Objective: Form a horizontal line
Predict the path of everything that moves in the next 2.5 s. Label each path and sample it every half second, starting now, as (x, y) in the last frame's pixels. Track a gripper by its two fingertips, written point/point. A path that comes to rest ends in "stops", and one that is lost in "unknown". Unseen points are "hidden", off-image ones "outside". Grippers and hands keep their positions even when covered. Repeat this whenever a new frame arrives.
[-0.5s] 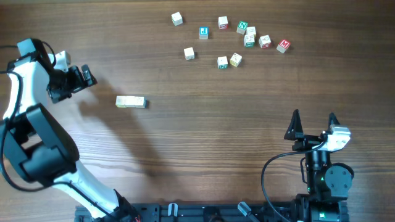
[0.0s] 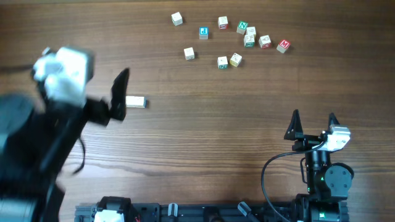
robot's left gripper: (77, 54)/(127, 69) (100, 106)/(144, 125) (101, 111)/(138, 115) (98, 117)/(133, 117) stops

